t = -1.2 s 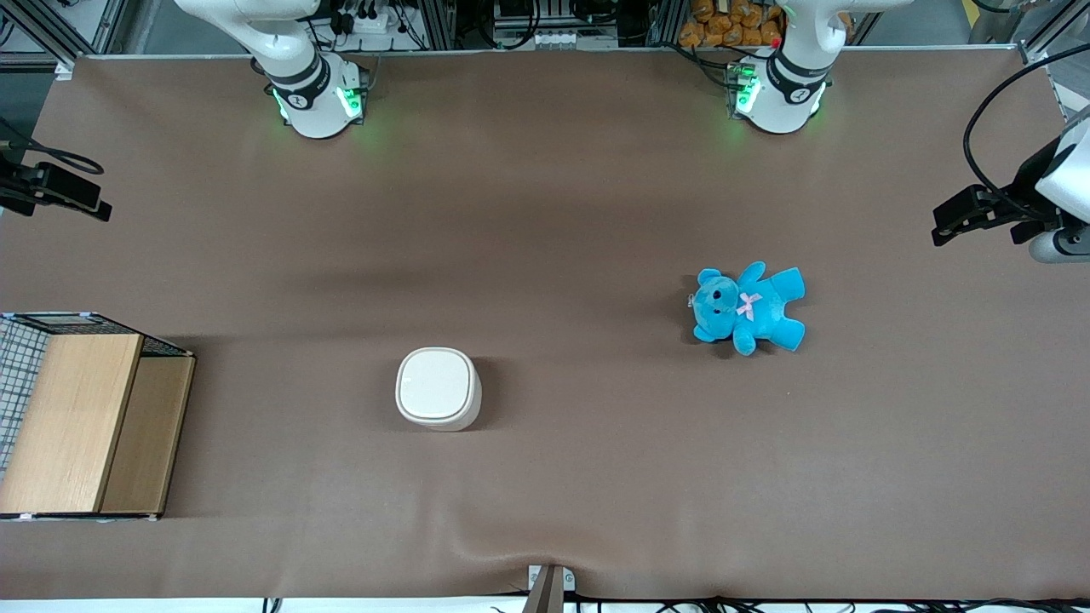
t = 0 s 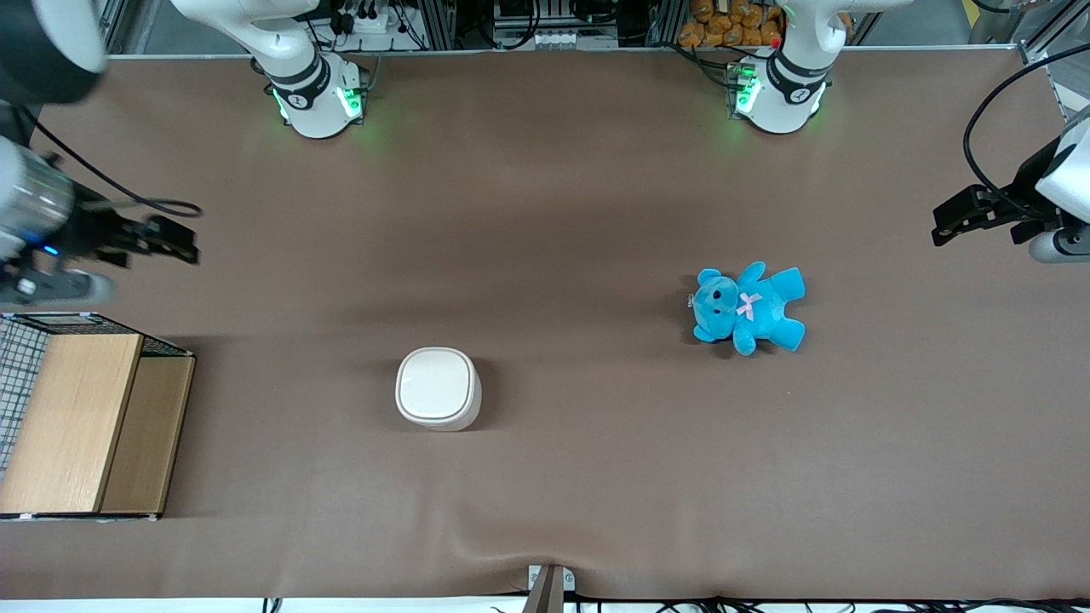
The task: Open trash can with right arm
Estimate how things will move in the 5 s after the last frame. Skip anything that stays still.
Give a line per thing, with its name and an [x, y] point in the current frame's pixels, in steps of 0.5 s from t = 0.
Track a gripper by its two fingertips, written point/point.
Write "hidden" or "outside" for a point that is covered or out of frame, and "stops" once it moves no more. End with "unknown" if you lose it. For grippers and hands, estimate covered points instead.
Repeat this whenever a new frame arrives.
gripper: [129, 262]/[194, 257] [270, 326]/[282, 324] [370, 363]/[371, 363] [411, 378]/[411, 378] [414, 379]/[414, 379] [412, 381]/[413, 381] [347, 368]/[350, 368] [188, 343]/[230, 350] [86, 268]/[150, 271] [50, 213]/[117, 221] [50, 196]/[117, 205]

